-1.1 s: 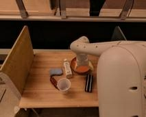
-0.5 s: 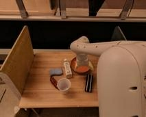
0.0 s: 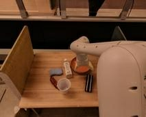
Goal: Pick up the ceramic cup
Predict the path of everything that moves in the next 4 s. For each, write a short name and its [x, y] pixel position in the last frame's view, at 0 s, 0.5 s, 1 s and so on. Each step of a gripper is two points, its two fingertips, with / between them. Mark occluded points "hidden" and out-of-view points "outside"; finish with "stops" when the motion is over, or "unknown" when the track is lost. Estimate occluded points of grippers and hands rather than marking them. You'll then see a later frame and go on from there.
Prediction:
translucent white cup: [64, 86] [64, 86] [64, 86] [64, 86] [64, 86] [64, 86] [63, 84] [62, 83] [61, 81]
robot's right gripper: [77, 71]/[92, 70] [77, 71]/[92, 70] [77, 71]/[92, 70] [67, 70]/[82, 66] [64, 76]/[80, 71] [67, 84]/[83, 78] [68, 86]/[84, 81] [64, 86]/[75, 82] [66, 82]/[69, 81]

